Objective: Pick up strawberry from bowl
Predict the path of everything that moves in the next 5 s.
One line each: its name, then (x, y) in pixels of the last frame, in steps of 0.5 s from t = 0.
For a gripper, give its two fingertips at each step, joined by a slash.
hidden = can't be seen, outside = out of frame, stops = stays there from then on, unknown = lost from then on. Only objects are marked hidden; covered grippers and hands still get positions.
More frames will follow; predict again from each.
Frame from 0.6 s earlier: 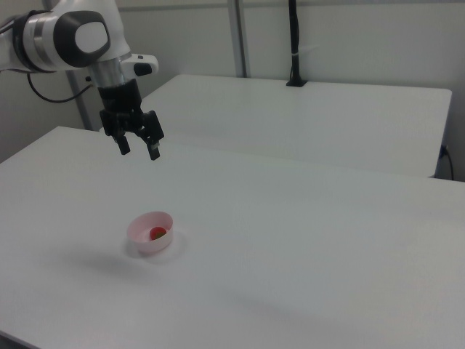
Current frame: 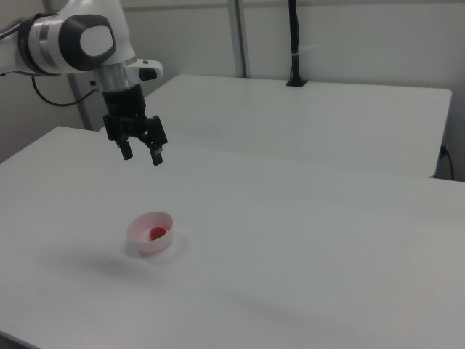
red strawberry: (158, 235) (158, 235) (158, 235) (158, 235) (158, 235) (156, 234) (154, 229) (170, 228) (213, 239) (256, 249) (277, 253)
gripper: (158, 164)/(131, 159) (161, 181)/(126, 181) (158, 211)/(130, 213) (167, 226)/(140, 230) (169, 231)/(143, 236) (166, 237)/(149, 240) (165, 235)/(150, 238) (160, 219)/(145, 221) (193, 211)/(178, 213) (258, 231)/(235, 232) (242, 178)/(209, 178)

